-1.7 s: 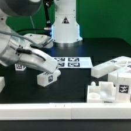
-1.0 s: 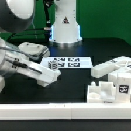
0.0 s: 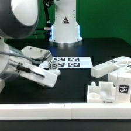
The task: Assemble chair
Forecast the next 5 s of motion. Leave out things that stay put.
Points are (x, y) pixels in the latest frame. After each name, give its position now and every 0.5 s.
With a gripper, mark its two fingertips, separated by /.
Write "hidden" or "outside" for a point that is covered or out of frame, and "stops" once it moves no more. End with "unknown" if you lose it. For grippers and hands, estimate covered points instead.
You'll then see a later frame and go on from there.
white chair leg: (48, 77) (55, 69) (63, 60) (71, 59) (77, 62) (83, 64) (90, 66) (91, 68) (97, 71) (98, 73) (97, 73)
gripper: (40, 78)/(46, 80) (39, 56)/(46, 57) (41, 58)/(49, 58) (64, 55)/(73, 55) (78, 56)/(89, 56) (77, 56)/(88, 56) (83, 56)/(95, 56) (85, 59)/(97, 59) (94, 63)/(106, 64) (94, 64)/(106, 65) (93, 64)/(105, 65)

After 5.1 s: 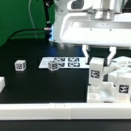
white chair leg: (96, 73) (94, 73) (96, 79) (96, 81) (96, 82) stops
gripper: (92, 64)/(104, 65) (89, 64)/(101, 65) (91, 69)/(104, 70) (91, 73)/(103, 74) (92, 74)/(104, 76) (86, 73)/(111, 76) (77, 67)/(104, 70) (75, 64)/(103, 68) (83, 67)/(111, 70) (81, 70)/(108, 72) (81, 74)/(107, 75)

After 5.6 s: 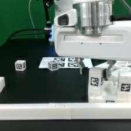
gripper: (87, 75)/(103, 76) (91, 75)/(100, 77) (97, 76)/(97, 79) (91, 71)/(106, 77) (86, 73)/(110, 77) (91, 78)/(107, 81) (94, 77)/(102, 80) (97, 77)/(100, 81) (92, 76)/(112, 83) (85, 77)/(112, 81) (90, 78)/(103, 80)

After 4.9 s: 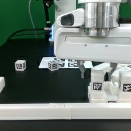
white chair leg: (97, 85) (98, 85) (99, 86) (99, 88) (99, 88) (97, 88) (97, 88) (98, 88) stops
gripper: (86, 78)/(107, 80) (92, 78)/(102, 81) (96, 78)/(97, 81) (90, 76)/(105, 83) (86, 76)/(109, 83) (88, 79)/(106, 82) (93, 78)/(101, 82) (99, 79)/(100, 82) (97, 77)/(99, 84) (91, 79)/(105, 87) (84, 80)/(108, 85)

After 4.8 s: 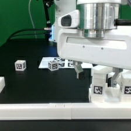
gripper: (84, 79)/(109, 85) (89, 81)/(102, 84) (92, 80)/(96, 84) (94, 79)/(92, 84) (93, 77)/(90, 84) (96, 70)/(92, 78) (97, 68)/(97, 77) (97, 65)/(109, 72) (92, 63)/(114, 69) (87, 64)/(113, 67) (81, 66)/(107, 67)

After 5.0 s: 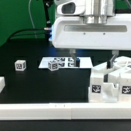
white chair leg: (97, 87) (97, 87) (97, 87) (97, 87) (97, 87) (97, 87) (93, 84) (82, 74) (71, 64) (69, 60) (75, 64)
white chair seat: (110, 96) (110, 96) (110, 96) (110, 96) (110, 96) (110, 96) (106, 92) (95, 84) (84, 76) (82, 71) (88, 70)
white chair leg: (126, 88) (126, 88) (126, 88) (126, 88) (126, 88) (126, 88) (122, 84) (111, 75) (101, 67) (98, 63) (104, 67)
gripper: (81, 66)/(107, 67) (77, 67)/(104, 68) (87, 68)/(114, 69) (76, 72)/(102, 73) (79, 94)/(105, 95) (83, 99)/(109, 101) (87, 99)/(97, 100) (89, 99)/(91, 100) (73, 86)/(74, 86) (67, 69)/(68, 69) (73, 66)/(75, 66)

